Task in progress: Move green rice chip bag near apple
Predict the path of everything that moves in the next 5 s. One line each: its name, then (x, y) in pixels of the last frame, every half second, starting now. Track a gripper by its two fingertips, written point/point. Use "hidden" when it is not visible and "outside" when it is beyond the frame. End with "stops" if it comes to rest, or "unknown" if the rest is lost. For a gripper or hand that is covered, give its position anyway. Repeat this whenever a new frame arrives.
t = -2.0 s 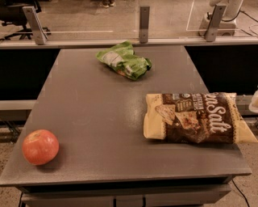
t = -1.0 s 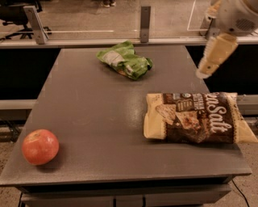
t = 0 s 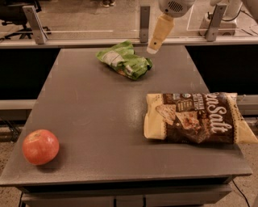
green rice chip bag: (124, 61) (124, 61) (124, 61) (124, 61) (124, 61) (122, 62) (121, 59) (120, 55) (106, 45) (94, 40) (90, 44)
robot gripper with beige fingers: (151, 51)/(164, 5) (148, 61)/(161, 16) (146, 72)/(158, 27) (137, 78)/(149, 36) (133, 85)/(144, 44) (130, 85)/(138, 47) (128, 79)/(131, 61) (126, 76)/(129, 59) (117, 67)/(118, 48) (111, 64)/(107, 42) (110, 68)/(104, 45)

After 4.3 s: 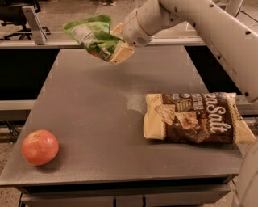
green rice chip bag: (95, 39) (91, 43) (86, 51) (80, 62) (73, 72) (65, 76) (59, 80) (54, 86) (51, 89) (48, 93) (44, 99)
robot gripper with beige fingers: (111, 62)/(108, 41) (111, 67)/(105, 44) (109, 74)/(101, 52) (108, 83)/(96, 62) (106, 93)/(91, 72) (97, 95)/(82, 75) (92, 98)/(76, 78) (89, 102)/(72, 83) (87, 105)/(69, 86) (85, 107)/(66, 88) (82, 110)/(61, 91)

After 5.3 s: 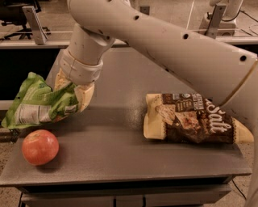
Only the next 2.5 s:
green rice chip bag: (41, 103) (39, 107) (39, 110) (39, 111) (40, 113) (40, 114)
robot gripper with beige fingers: (79, 111)/(58, 93) (78, 114)/(55, 96) (78, 116)/(55, 98) (85, 118)/(48, 93) (92, 120)/(41, 87) (96, 122)/(37, 84)

